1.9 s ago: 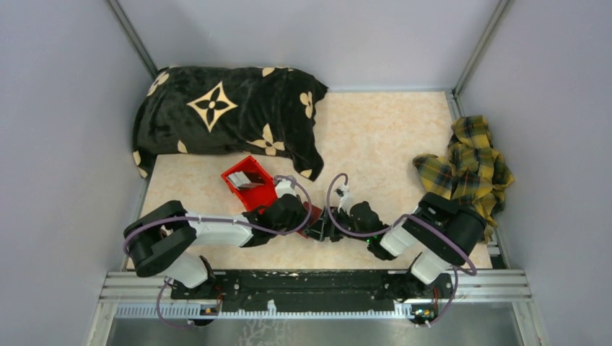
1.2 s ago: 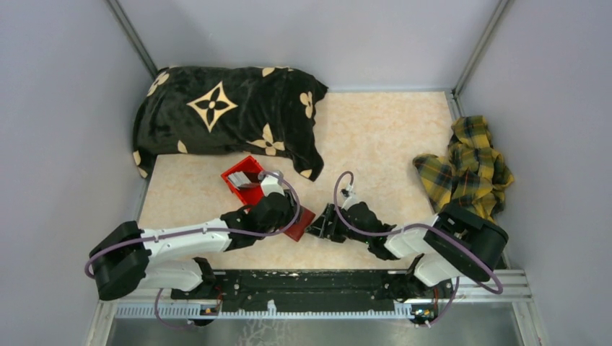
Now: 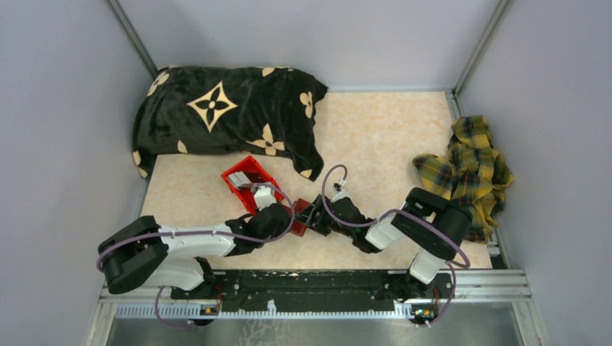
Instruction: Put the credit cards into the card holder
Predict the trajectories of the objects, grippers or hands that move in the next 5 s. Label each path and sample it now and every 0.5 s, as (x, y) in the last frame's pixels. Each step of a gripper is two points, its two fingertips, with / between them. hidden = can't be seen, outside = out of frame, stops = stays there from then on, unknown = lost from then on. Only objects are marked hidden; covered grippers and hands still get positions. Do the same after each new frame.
dark red leather card holder: (301, 218) (308, 220) (325, 203) (335, 194) (329, 203) (331, 207) (328, 213) stops
robot's left gripper: (287, 221)/(291, 221) (295, 223)/(298, 222) (297, 228)/(306, 227) (290, 223)/(299, 222) (276, 230)/(285, 228) (274, 232)/(283, 230) (288, 229)/(298, 228) (299, 223)/(308, 223) (302, 221)/(311, 221) (305, 219)/(314, 218) (307, 217)/(316, 217)
robot's right gripper: (294, 218)/(304, 224) (307, 223)/(310, 225) (317, 218)/(319, 218) (350, 192)/(353, 192) (338, 207)/(343, 204) (312, 218)/(325, 211) (334, 196)/(350, 193) (337, 192)/(350, 191) (339, 193)/(348, 193) (338, 196)/(343, 195) (340, 199)/(341, 199)

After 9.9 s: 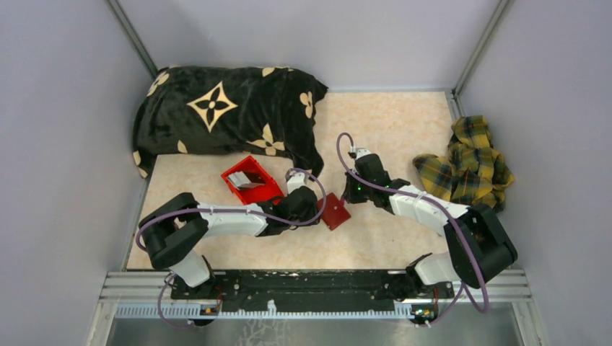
robot's right gripper: (344, 195)/(344, 195) (342, 200)/(342, 200) (341, 205)/(341, 205) (341, 206)/(341, 206) (342, 208)/(342, 208) (342, 208)/(342, 208) (341, 209)/(341, 209) (341, 210)/(341, 210) stops

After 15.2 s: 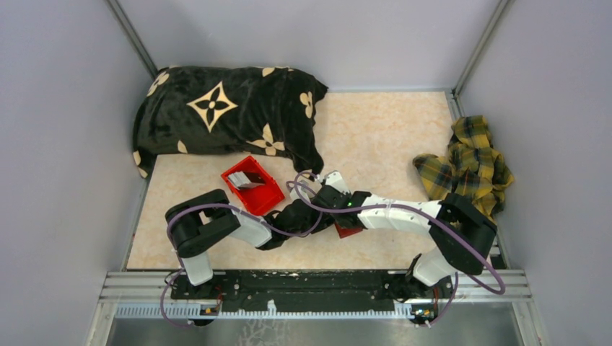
dark red leather card holder: (346, 221) (347, 221) (347, 223) (348, 227) (348, 231) (350, 233) (352, 234) hidden hidden hidden hidden
robot's left gripper: (334, 221)/(336, 220) (334, 221)/(336, 220) (333, 222)/(335, 221) (333, 226)/(335, 225) (336, 228)/(338, 227) (329, 231)/(335, 229) (335, 237)/(341, 236) (339, 237)/(345, 236) stops
robot's right gripper: (349, 215)/(349, 215) (349, 215)/(349, 215) (344, 214)/(344, 214) (343, 218)/(344, 218) (344, 225)/(348, 224) (351, 230)/(356, 228) (352, 222)/(358, 221) (356, 224)/(360, 223) stops

